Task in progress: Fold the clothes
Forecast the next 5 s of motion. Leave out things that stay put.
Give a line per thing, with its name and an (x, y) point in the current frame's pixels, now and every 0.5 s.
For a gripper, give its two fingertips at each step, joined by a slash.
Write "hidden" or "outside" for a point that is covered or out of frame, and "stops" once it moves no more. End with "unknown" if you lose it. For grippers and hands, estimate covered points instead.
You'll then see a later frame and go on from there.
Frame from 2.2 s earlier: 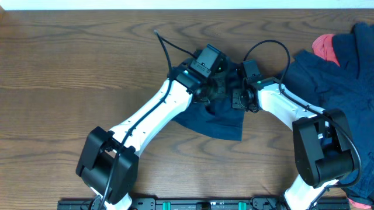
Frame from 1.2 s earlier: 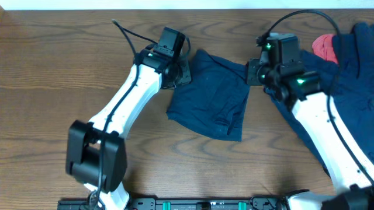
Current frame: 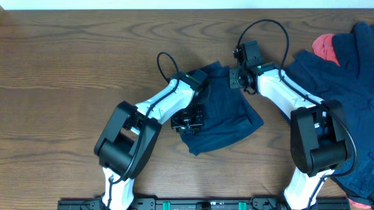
folded navy shorts: (213, 109) (213, 109) (211, 110) (203, 115) (206, 113) (208, 112) (213, 113) (217, 114) (175, 103) (133, 93) (107, 90)
robot's left gripper: (189, 133)/(198, 132) (167, 67)/(182, 64) (166, 86)/(179, 84) (159, 124)/(171, 123) (168, 117)/(185, 114) (166, 101)/(186, 98) (177, 105)/(196, 103) (196, 107)/(210, 109) (197, 109)/(198, 109) (116, 97)/(117, 97) (59, 102)/(70, 98)
robot's right gripper: (231, 78)/(243, 77) (235, 88)/(246, 87) (224, 127)/(235, 126) (229, 119)/(242, 119) (232, 101)/(247, 100) (232, 104)/(247, 103) (233, 105)/(248, 104) (233, 106)/(248, 104) (233, 107)/(249, 105) (242, 95)/(261, 93) (244, 100)/(262, 99)

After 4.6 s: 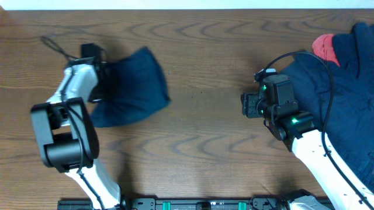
folded navy shorts: (124, 91) (103, 90) (89, 89) (89, 89) (80, 89) (67, 88) stops
robot's left gripper: (100, 96)/(101, 95) (57, 103)/(69, 99) (68, 69)/(94, 62) (131, 74)/(151, 73) (120, 97)/(135, 94) (98, 101)/(116, 96) (130, 92)/(149, 91) (125, 87)/(155, 88) (107, 92)/(142, 94) (101, 112)/(137, 113) (101, 112)/(137, 114)
robot's right gripper: (243, 98)/(262, 96) (244, 100)/(262, 99) (244, 100)/(262, 99) (244, 101)/(262, 100) (244, 103)/(262, 102) (244, 105)/(263, 104) (238, 104)/(266, 102) (243, 88)/(272, 86) (266, 102)/(300, 104) (275, 109)/(311, 112) (275, 120)/(310, 122)

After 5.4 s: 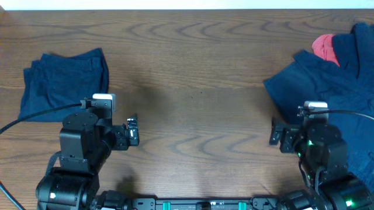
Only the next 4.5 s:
robot's left gripper: (101, 112)/(137, 114) (101, 112)/(137, 114) (101, 112)/(137, 114) (101, 112)/(137, 114) (101, 112)/(137, 114) (94, 127)/(131, 128) (101, 132)/(134, 131) (102, 121)/(134, 120) stops
robot's right gripper: (274, 117)/(309, 117) (277, 109)/(312, 106) (267, 119)/(300, 113) stops

